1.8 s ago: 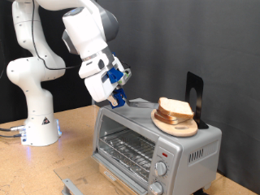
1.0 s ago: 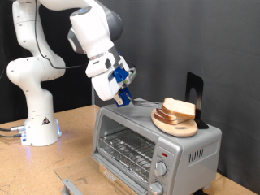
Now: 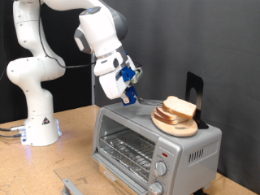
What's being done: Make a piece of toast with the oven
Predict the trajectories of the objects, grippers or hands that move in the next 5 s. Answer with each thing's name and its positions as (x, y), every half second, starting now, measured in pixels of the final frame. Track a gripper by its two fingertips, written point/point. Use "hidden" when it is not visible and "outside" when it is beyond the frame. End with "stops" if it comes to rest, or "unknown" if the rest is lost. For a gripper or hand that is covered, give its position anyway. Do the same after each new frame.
slice of white bread: (179, 107) (180, 107) (179, 108) (179, 108) (179, 108) (179, 108) (180, 108) (177, 105) (172, 98) (160, 93) (146, 89)
spatula with blue grip block: (136, 96) (139, 95) (138, 97) (142, 96) (146, 97) (149, 99) (153, 99) (152, 98) (148, 93) (136, 89) (121, 87)
gripper: (129, 100)/(132, 96) (132, 100)/(135, 95) (131, 101)/(134, 97) (135, 100)/(138, 95) (139, 101)/(142, 97) (142, 103)/(145, 99) (146, 103)/(149, 99) (147, 102)/(150, 98) (141, 98)/(143, 93) (136, 95)/(138, 90) (124, 94)/(124, 89)

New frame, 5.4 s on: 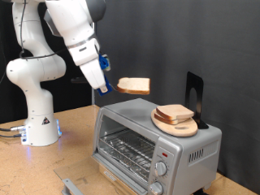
slice of white bread: (134, 86) (122, 85) (115, 85) (109, 99) (102, 118) (97, 134) (95, 141) (95, 142) (101, 146) (112, 146) (120, 145)
spatula with blue grip block: (109, 85) (96, 86) (90, 87) (83, 101) (76, 118) (71, 134) (70, 141) (69, 143) (76, 146) (88, 145) (98, 144)
gripper: (105, 89)/(104, 85) (90, 90)/(88, 86) (87, 91)/(85, 88) (77, 102)/(74, 100) (67, 125)/(65, 120) (65, 138)/(64, 133) (64, 146)/(63, 140) (63, 148)/(62, 142) (70, 150)/(68, 145) (84, 150)/(82, 145) (94, 149)/(91, 144)

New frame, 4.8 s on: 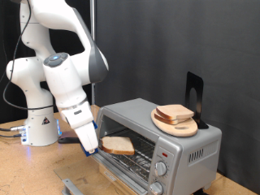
slice of white bread: (118, 145) (124, 143) (121, 144) (116, 144) (110, 145) (116, 143) (122, 142) (124, 143) (122, 146) (124, 147) (132, 143)
spatula with blue grip block: (95, 145) (103, 143) (99, 143) (93, 143) (87, 143) (94, 140) (101, 136) (103, 137) (98, 142) (99, 142) (106, 135)
gripper: (90, 150)/(87, 145) (99, 147)/(96, 143) (100, 145)/(97, 141) (91, 147)/(88, 143) (83, 148)/(80, 143) (88, 144)/(85, 140) (97, 139)/(93, 135) (99, 140)/(95, 137) (92, 147)/(88, 143) (94, 146)/(90, 141) (103, 137)/(99, 132)

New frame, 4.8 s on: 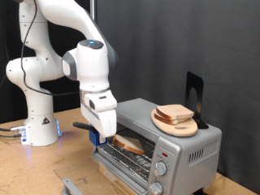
slice of white bread: (128, 144) (139, 141) (138, 144) (138, 147) stops
spatula with blue grip block: (104, 137) (109, 132) (101, 133) (93, 136) (84, 136) (77, 131) (66, 122) (63, 103) (73, 97) (100, 88) (122, 79)
gripper: (100, 140)/(96, 136) (104, 134)/(100, 130) (98, 136)/(94, 131) (88, 140)/(85, 136) (80, 140)/(78, 135) (74, 135)/(72, 130) (61, 128)/(59, 123) (60, 105)/(58, 101) (68, 102)/(67, 98) (99, 93)/(96, 90) (120, 82)/(117, 79)

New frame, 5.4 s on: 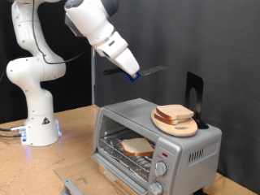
spatula with blue grip block: (135, 73) (141, 80) (139, 89) (139, 94) (140, 100) (140, 102) stops
gripper: (133, 76)/(129, 74) (139, 83)/(136, 81) (137, 92)/(134, 89) (136, 100)/(133, 97) (135, 104)/(132, 101) (137, 106)/(130, 100) (138, 103)/(130, 97) (137, 101)/(130, 95) (135, 102)/(128, 96) (133, 103)/(128, 97) (134, 98)/(128, 92)

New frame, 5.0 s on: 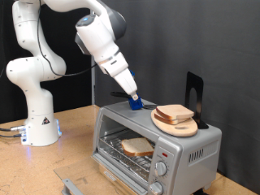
gripper: (134, 98)/(128, 92) (127, 80)/(122, 74) (120, 78)/(115, 72) (105, 73)/(98, 63) (100, 77)/(95, 61) (93, 77)/(92, 58) (94, 81)/(99, 60) (74, 93)/(82, 71) (65, 98)/(72, 75) (41, 120)/(51, 98) (33, 132)/(45, 110)

